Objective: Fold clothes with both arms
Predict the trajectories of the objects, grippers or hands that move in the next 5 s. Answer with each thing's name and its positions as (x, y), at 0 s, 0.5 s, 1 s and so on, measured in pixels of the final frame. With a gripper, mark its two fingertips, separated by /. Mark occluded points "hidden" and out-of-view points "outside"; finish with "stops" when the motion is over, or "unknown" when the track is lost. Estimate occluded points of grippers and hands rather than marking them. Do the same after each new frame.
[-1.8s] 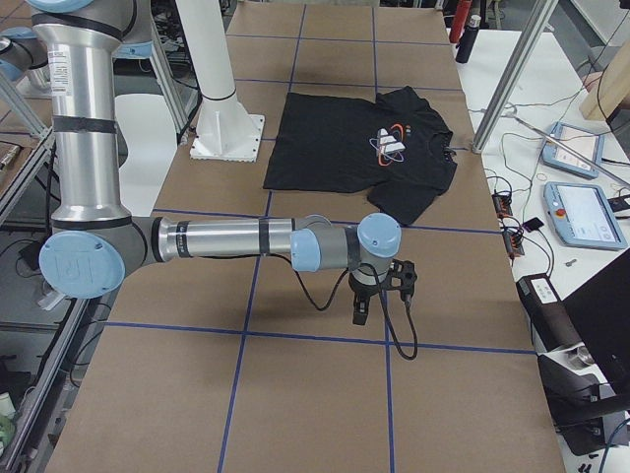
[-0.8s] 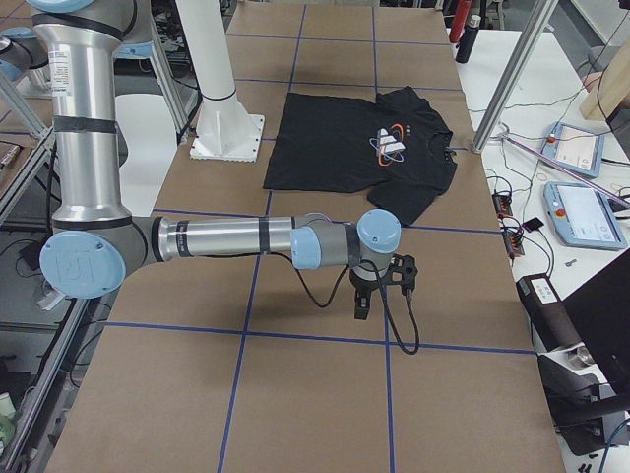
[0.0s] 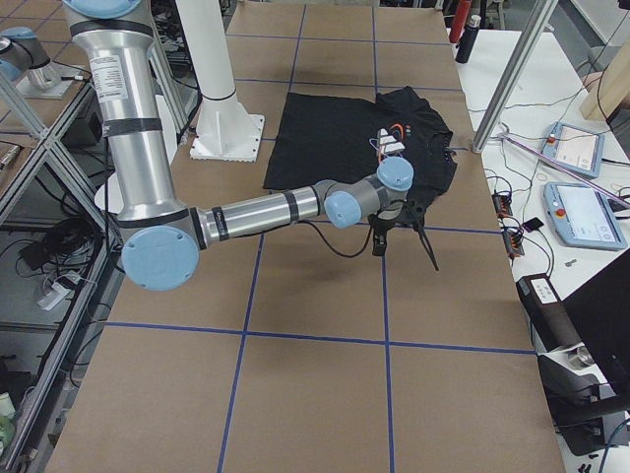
robot's right gripper: (375, 228)/(375, 255) (400, 205)/(399, 229) (411, 207)/(409, 229) (407, 212)/(406, 232) (407, 217)/(406, 231) (407, 217)/(407, 229) (408, 222)/(408, 222) (413, 192)/(413, 192) (412, 154)/(412, 154) (409, 149)/(409, 149) (407, 148)/(406, 153)

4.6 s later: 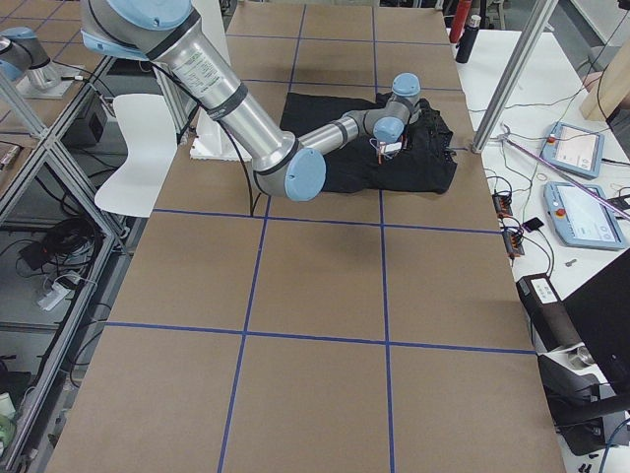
robot's left gripper: outside outside/(369, 5) (386, 27)/(381, 32) (396, 59)/(391, 65) (404, 80)/(399, 86) (405, 86)/(403, 90) (408, 85)/(406, 88) (409, 85)/(407, 89) (409, 86)/(407, 89) (408, 88)/(408, 88) (409, 83)/(409, 83)
robot's right gripper: (408, 149)/(408, 149) (407, 144)/(405, 154) (392, 143)/(387, 164) (374, 153)/(369, 175) stops

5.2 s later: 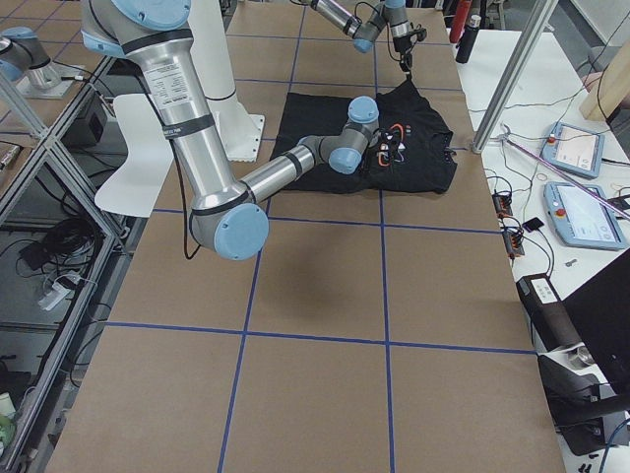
robot's left gripper: (409, 81)/(409, 81) (406, 83)/(406, 83) (410, 97)/(410, 97) (415, 107)/(415, 107) (413, 105)/(413, 107) (393, 90)/(393, 92) (385, 87)/(385, 88) stops
robot's right gripper: (372, 153)/(366, 175) (372, 153)/(366, 175) (372, 154)/(366, 176) (372, 154)/(366, 176) (372, 152)/(365, 174) (347, 138)/(338, 158) (312, 151)/(298, 167) (287, 169)/(272, 184) (278, 176)/(263, 191) (274, 179)/(261, 192) (273, 179)/(262, 190)

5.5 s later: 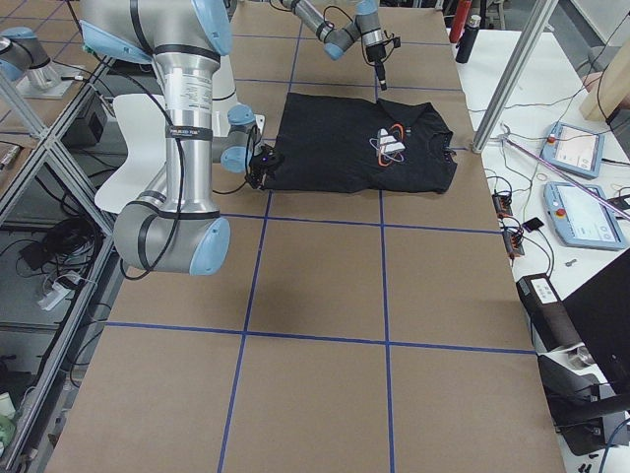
robot's left gripper: (383, 89)/(384, 91) (383, 89)/(384, 91) (383, 89)/(384, 91) (373, 88)/(377, 89) (336, 84)/(340, 89) (308, 80)/(312, 87) (296, 84)/(299, 92) (289, 89)/(292, 96) stops
robot's right gripper: (272, 179)/(263, 190) (272, 180)/(263, 190) (268, 184)/(267, 184) (267, 179)/(267, 179) stops

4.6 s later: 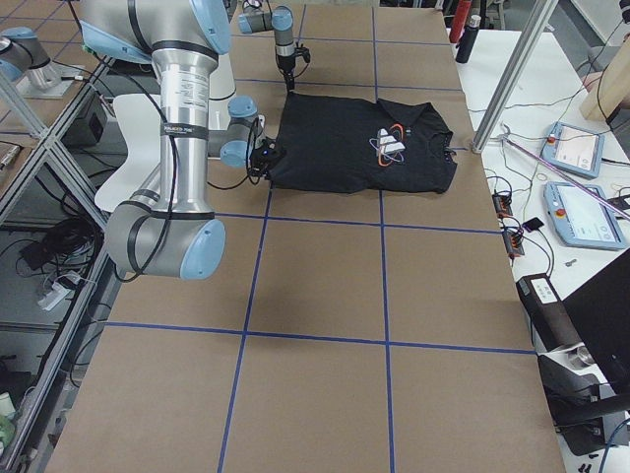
black printed T-shirt: (360, 146) (358, 144) (356, 143) (355, 141) (352, 140) (350, 139) (360, 139) (371, 139) (379, 139) (384, 138) (387, 138)
robot's left gripper: (289, 92)/(291, 97) (289, 93)/(291, 96) (289, 93)/(289, 93) (283, 82)/(283, 82) (275, 76)/(275, 76) (276, 75)/(276, 75) (306, 76)/(306, 76) (347, 67)/(347, 67) (368, 62)/(368, 62) (388, 66)/(388, 66) (401, 73)/(401, 73)
robot's right gripper: (268, 178)/(268, 178) (268, 178)/(268, 178) (269, 176)/(269, 177) (267, 174)/(267, 174) (257, 172)/(257, 172) (266, 170)/(266, 170) (307, 167)/(307, 167) (345, 168)/(345, 168) (367, 175)/(367, 175) (387, 176)/(387, 176) (400, 184)/(400, 184)

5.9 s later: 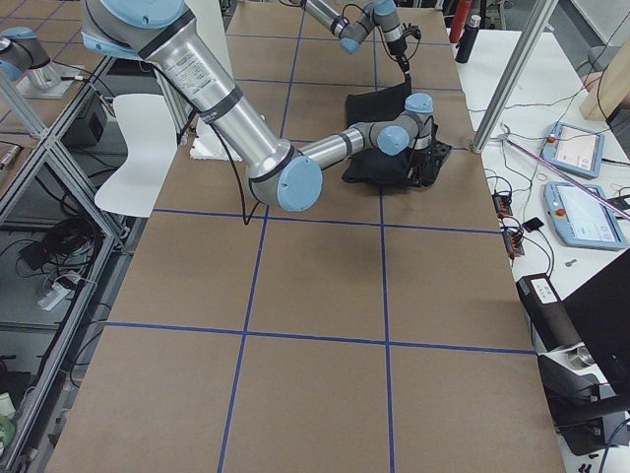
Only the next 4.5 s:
robot's right gripper: (416, 186)/(416, 187) (416, 188)/(416, 188) (421, 177)/(414, 186) (397, 157)/(381, 173) (374, 160)/(359, 176) (365, 162)/(351, 178) (358, 169)/(346, 182) (354, 171)/(345, 180) (350, 173)/(348, 176) (346, 172)/(346, 172)

